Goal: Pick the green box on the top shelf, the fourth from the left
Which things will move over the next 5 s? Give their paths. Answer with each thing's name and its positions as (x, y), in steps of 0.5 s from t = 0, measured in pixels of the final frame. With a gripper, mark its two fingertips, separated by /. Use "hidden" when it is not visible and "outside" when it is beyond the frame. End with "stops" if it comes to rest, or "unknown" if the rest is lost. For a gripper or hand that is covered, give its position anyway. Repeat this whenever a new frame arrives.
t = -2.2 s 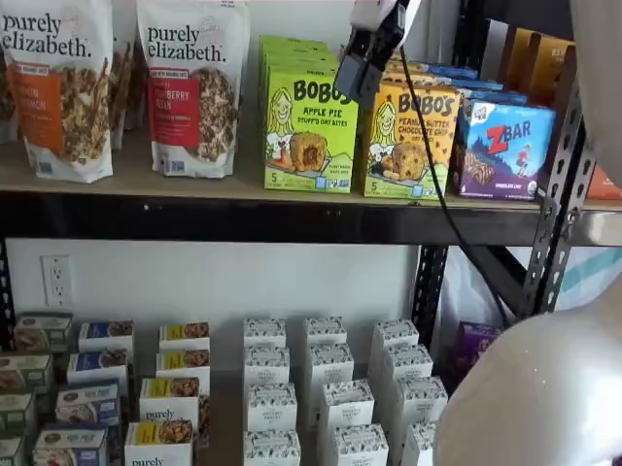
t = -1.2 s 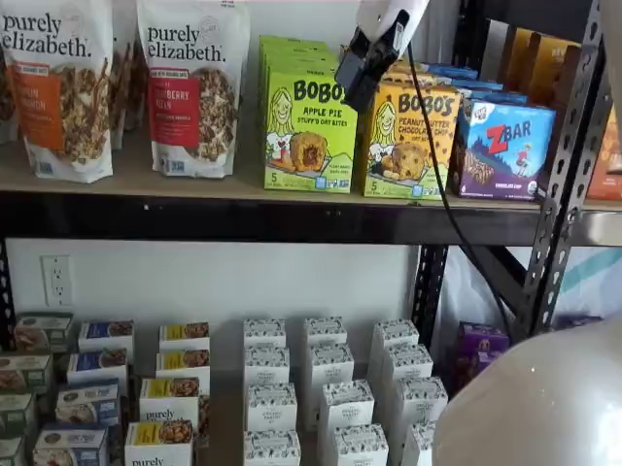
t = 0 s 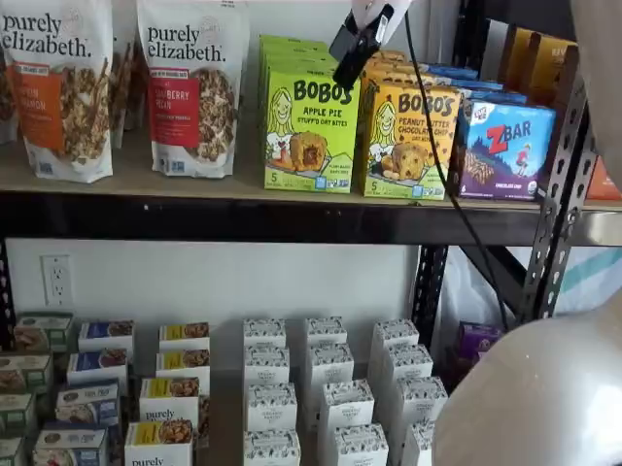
robot gripper: (341, 87)/(334, 55) (338, 84)/(332, 54) (339, 90)/(332, 60) (339, 93)/(331, 65) (338, 96)/(330, 68) (336, 99)/(329, 71) (334, 102)/(327, 74) (333, 104)/(327, 76) (334, 106)/(327, 78) stops

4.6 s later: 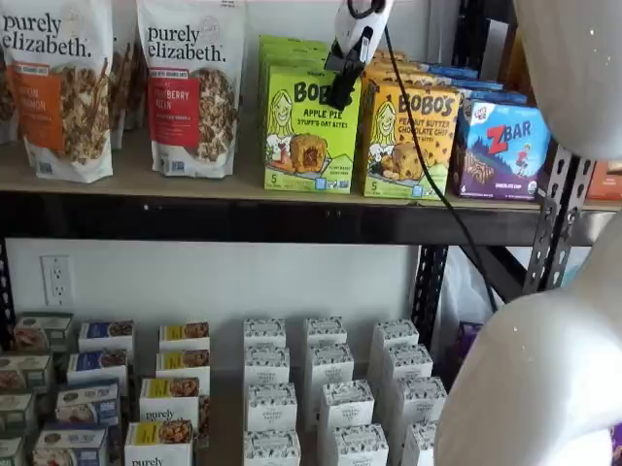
robot gripper: (334, 108)/(327, 81) (335, 111)/(327, 83) (336, 114)/(327, 85) (337, 116)/(328, 86) (338, 115)/(328, 86) (336, 113)/(329, 92) (333, 113)/(329, 98) stops

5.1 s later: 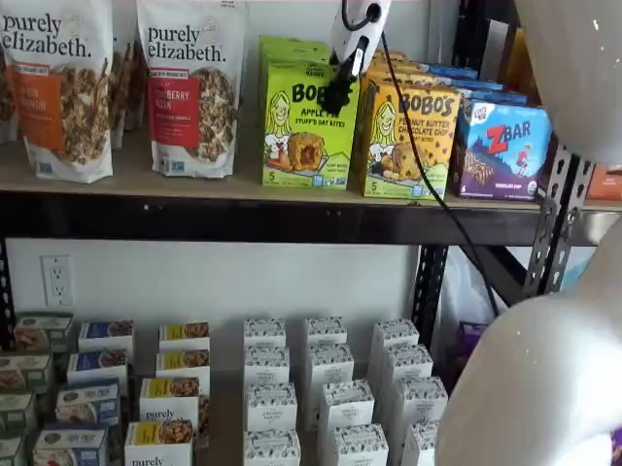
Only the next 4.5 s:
green Bobo's apple pie box: (309, 125) (308, 124) (306, 119) (313, 112) (320, 106) (332, 107) (347, 110) (360, 116) (371, 128) (379, 142)
robot gripper: (329, 114)/(327, 101) (328, 115)/(326, 102) (328, 108)/(325, 95) (335, 98)/(332, 85) (344, 88)/(341, 77) (357, 89)/(354, 78) (372, 92)/(368, 81) (386, 98)/(381, 86) (397, 109)/(392, 97) (405, 123)/(400, 110)

